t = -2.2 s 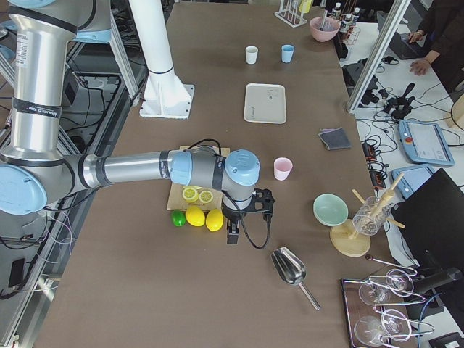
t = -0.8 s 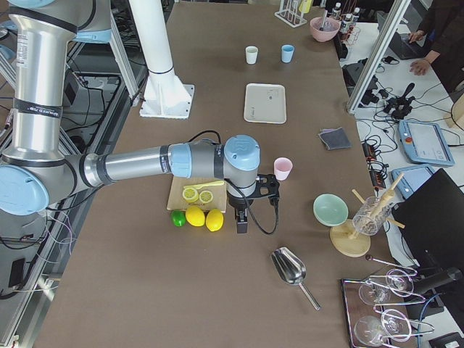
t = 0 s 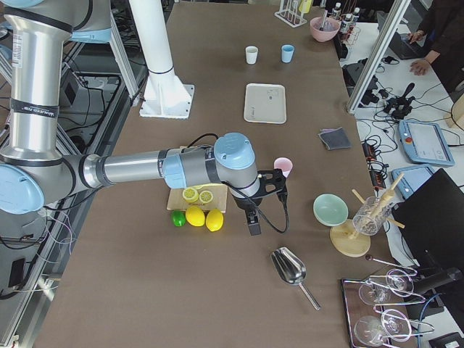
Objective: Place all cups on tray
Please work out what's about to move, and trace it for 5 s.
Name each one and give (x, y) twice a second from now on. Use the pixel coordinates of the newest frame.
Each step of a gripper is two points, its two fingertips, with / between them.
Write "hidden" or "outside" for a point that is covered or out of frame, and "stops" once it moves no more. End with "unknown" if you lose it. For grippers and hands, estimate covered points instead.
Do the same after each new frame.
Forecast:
blue cup: (288, 54) (288, 54) (288, 54) (288, 54) (288, 54) (287, 54) (283, 63) (278, 74) (274, 84) stops
robot's left gripper: outside (278, 0)/(273, 5) (288, 21)/(285, 26) (291, 36)/(288, 43) (290, 42)/(287, 48) (287, 50)/(287, 50) (288, 48)/(288, 48) (274, 68)/(274, 69) (273, 80)/(273, 81) (274, 80)/(274, 82) (282, 59)/(280, 66)
robot's right gripper: (253, 205)/(257, 231) (264, 193)/(266, 218) (273, 173)/(273, 195) (272, 169)/(273, 191) (272, 170)/(273, 191) (272, 170)/(272, 192) (271, 171)/(272, 192) (270, 172)/(270, 194) (270, 170)/(269, 192) (269, 169)/(269, 191) (264, 160)/(264, 181)

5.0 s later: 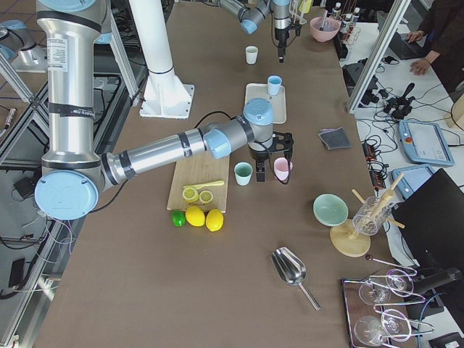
green cup: (244, 173) (244, 173) (244, 173) (246, 166) (250, 151) (254, 136) (257, 123) (257, 114) (257, 107) (257, 107) hidden
robot's left gripper: (282, 57)/(280, 64) (287, 24)/(282, 31) (285, 20)/(280, 27) (285, 20)/(280, 27) (285, 20)/(280, 27) (285, 20)/(280, 27) (285, 21)/(280, 27) (285, 21)/(280, 27) (285, 21)/(280, 27) (276, 20)/(272, 27) (258, 31)/(255, 37)
robot's right gripper: (262, 159)/(262, 180) (242, 157)/(241, 175) (244, 172)/(244, 189) (244, 174)/(244, 188) (244, 176)/(244, 179) (253, 153)/(253, 153) (256, 118)/(256, 119) (256, 107)/(256, 107) (258, 103)/(254, 109) (268, 98)/(262, 111) (279, 121)/(276, 137)

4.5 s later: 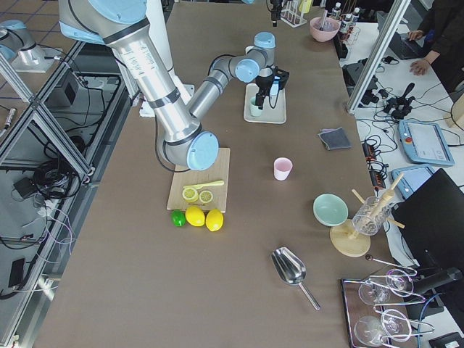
white cup: (252, 55) (252, 55) (252, 55) (251, 55) (251, 56) (252, 65) (253, 77) (253, 82) (254, 86) stops
robot's left gripper: (277, 20)/(273, 27) (259, 30)/(256, 36) (254, 40)/(251, 45) (252, 46)/(250, 52) (251, 52)/(251, 54) (255, 55)/(255, 55) (253, 72)/(253, 73) (254, 81)/(254, 82) (256, 76)/(256, 80) (266, 36)/(262, 44) (269, 20)/(262, 27)
robot's right gripper: (267, 97)/(261, 110) (278, 120)/(276, 135) (280, 139)/(280, 156) (278, 146)/(278, 163) (276, 152)/(278, 170) (279, 161)/(280, 180) (280, 166)/(283, 186) (281, 166)/(283, 185) (282, 163)/(285, 183) (284, 160)/(287, 178) (284, 165)/(287, 183)

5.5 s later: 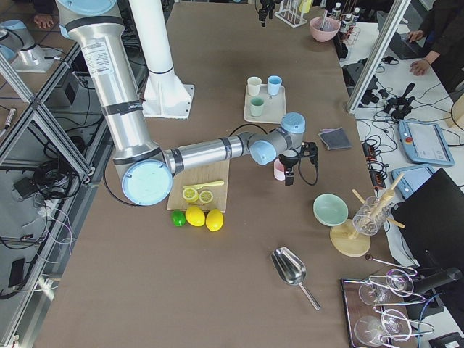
pink cup: (283, 169) (285, 161) (287, 153) (285, 137) (278, 113) (275, 109) stops
robot's left gripper: (269, 19)/(262, 26) (269, 19)/(263, 26) (269, 20)/(263, 27) (269, 20)/(263, 28) (270, 20)/(263, 28) (270, 21)/(264, 28) (270, 20)/(264, 27) (271, 4)/(266, 11) outside outside outside
robot's right gripper: (285, 167)/(287, 184) (281, 171)/(282, 183) (284, 169)/(284, 169) (286, 140)/(286, 140) (276, 115)/(276, 115) (273, 111)/(273, 112) (285, 102)/(280, 113) (295, 114)/(293, 128) (285, 162)/(288, 182) (252, 207)/(253, 230) (243, 214)/(242, 238)

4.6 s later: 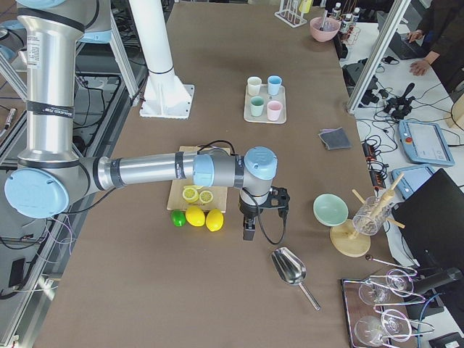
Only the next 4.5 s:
robot's right gripper: (247, 212)/(247, 236) (241, 214)/(239, 238) (235, 216)/(233, 241) stops

